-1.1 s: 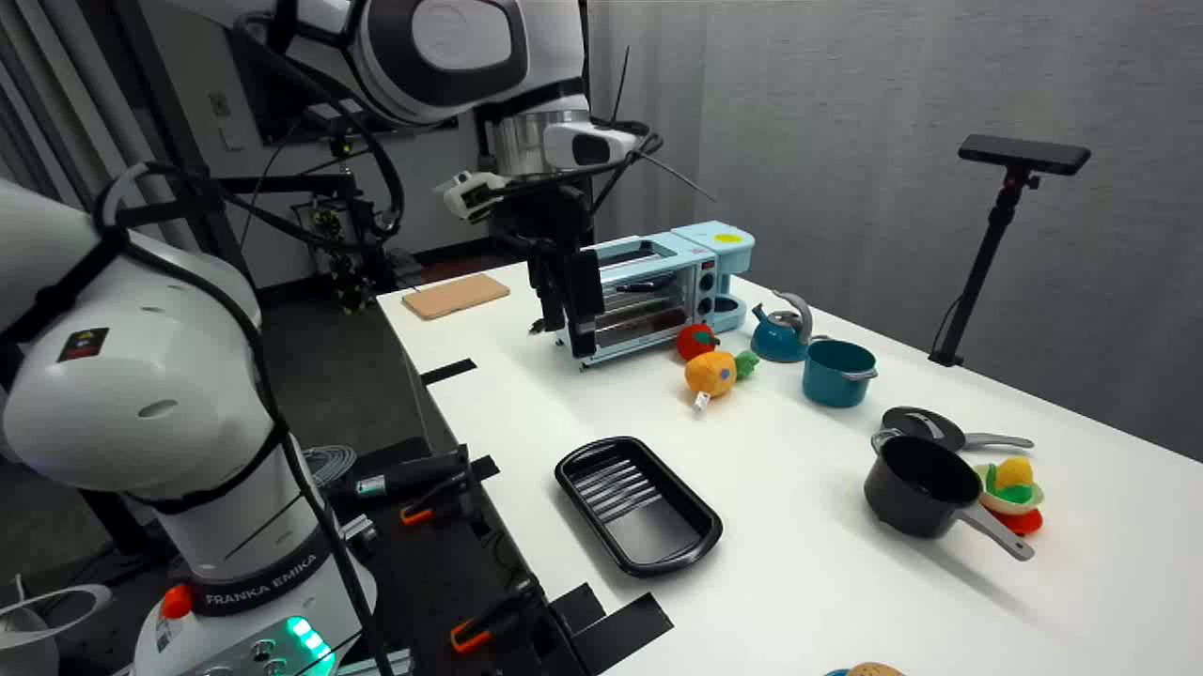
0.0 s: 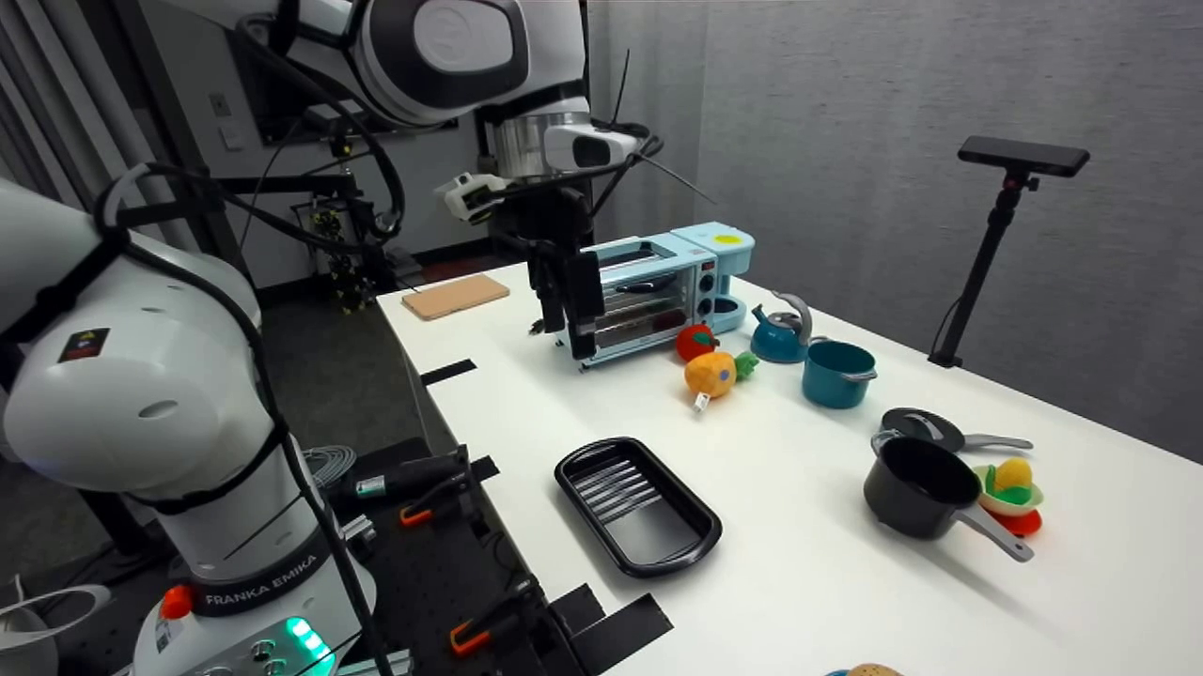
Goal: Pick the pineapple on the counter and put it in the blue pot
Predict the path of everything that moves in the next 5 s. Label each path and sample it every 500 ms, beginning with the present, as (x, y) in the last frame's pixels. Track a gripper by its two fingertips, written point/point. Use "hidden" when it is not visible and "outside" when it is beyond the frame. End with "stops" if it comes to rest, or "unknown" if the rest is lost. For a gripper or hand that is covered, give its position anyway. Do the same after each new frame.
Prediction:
gripper: (586, 353)/(558, 330) (586, 353)/(558, 330) (589, 354)/(560, 331) (646, 330)/(610, 309) (697, 334)/(657, 313) (736, 344)/(696, 322) (745, 338)/(706, 317) (746, 337)/(707, 316) (744, 335)/(705, 314) (735, 338)/(698, 318) (739, 349)/(702, 330)

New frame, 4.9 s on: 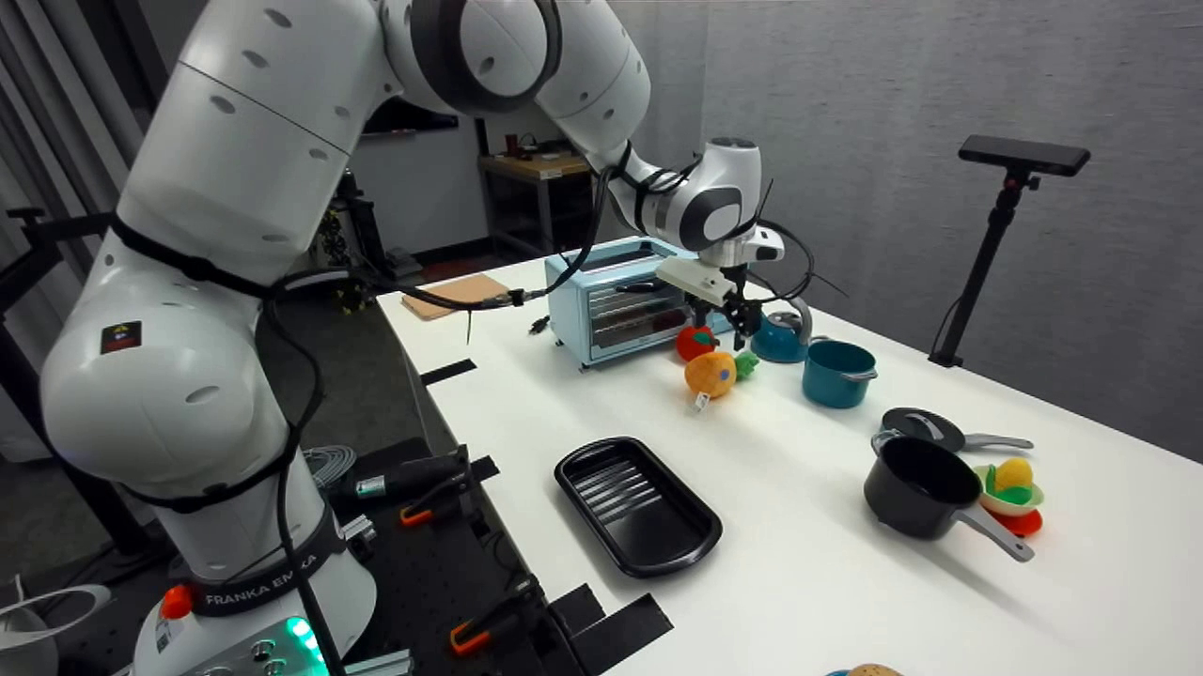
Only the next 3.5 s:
plush pineapple toy: (716, 374) (716, 374) (715, 372) (747, 351) (817, 315) (866, 306) (857, 310) (850, 352)
gripper: (739, 346)/(702, 327) (734, 362)/(697, 344) (723, 367)/(702, 357) (742, 347)/(738, 345) (825, 296)/(822, 295) (865, 299)/(862, 298) (868, 303)/(844, 295) (863, 291)/(822, 276)

